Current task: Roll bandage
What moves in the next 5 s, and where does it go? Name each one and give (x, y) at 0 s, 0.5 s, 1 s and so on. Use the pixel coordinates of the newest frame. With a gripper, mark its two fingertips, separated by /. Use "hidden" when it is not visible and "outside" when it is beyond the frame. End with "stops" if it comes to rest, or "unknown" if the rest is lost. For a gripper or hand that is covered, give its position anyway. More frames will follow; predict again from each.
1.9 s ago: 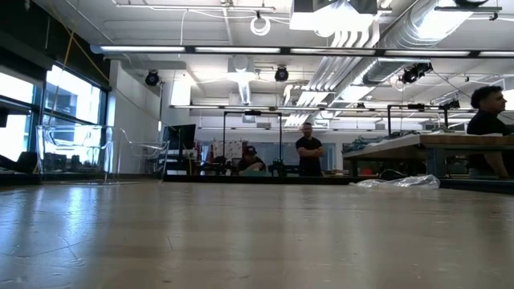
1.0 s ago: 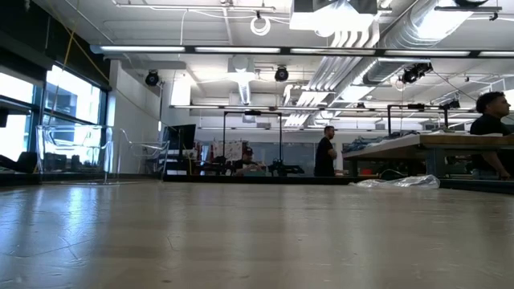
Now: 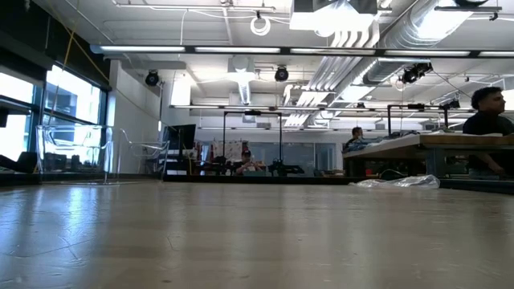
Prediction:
red bandage roll: hidden hidden hidden hidden hidden hidden hidden hidden hidden (252, 118) (239, 162)
left gripper: outside outside outside outside outside outside outside outside outside (239, 107)/(248, 104) (228, 150)/(240, 148)

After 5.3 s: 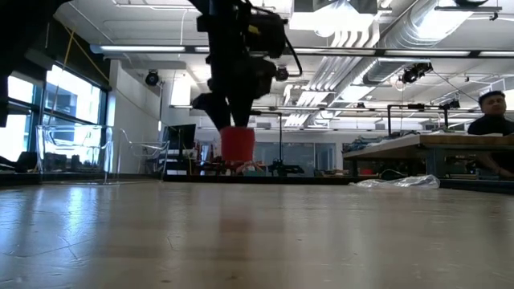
red bandage roll: (238, 144) (242, 150) (265, 144) (288, 137) (304, 134) (298, 141) (299, 140) (314, 168) (319, 175) stops
left gripper: (224, 134)/(241, 132) (227, 140)/(248, 138) (251, 134)/(269, 130) (274, 129)/(289, 123) (292, 125)/(304, 117) (289, 128)/(302, 119) (288, 128)/(300, 119) (307, 118)/(318, 106) (293, 116)/(304, 104) (271, 117)/(280, 106) (248, 118)/(256, 107)
right gripper: outside (361, 43)/(371, 43) (343, 64)/(350, 66) (324, 86)/(329, 88) (305, 113)/(308, 116) (307, 126)/(310, 130) (298, 107)/(301, 111) (303, 118)/(306, 121) (322, 140)/(326, 142) (344, 162)/(349, 163) (367, 185)/(371, 184)

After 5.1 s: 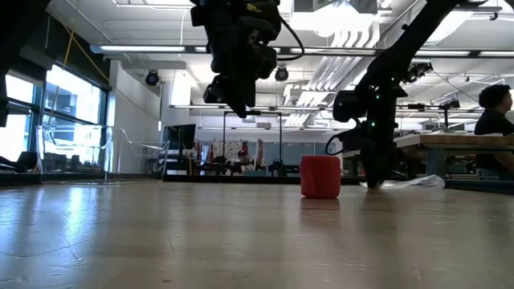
clear plastic bag: (405, 183) (374, 128) (339, 22) hidden hidden hidden hidden hidden hidden hidden (300, 13)
left gripper: (243, 118)/(251, 108) (252, 62)/(258, 51) outside outside outside outside outside outside outside outside outside
right gripper: (371, 189)/(376, 189) (379, 100)/(392, 100) outside outside outside outside outside outside outside outside outside

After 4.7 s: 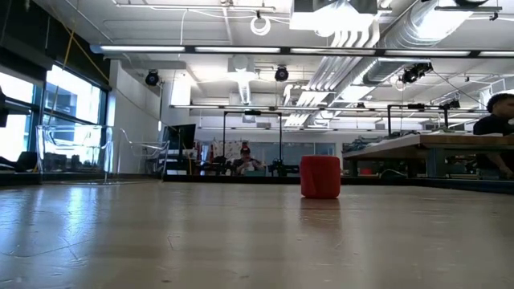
clear plastic bag: hidden (300, 13) (310, 18) (313, 15) (319, 12) (324, 9) (323, 9) (323, 8) (323, 5) (322, 6) (317, 12)

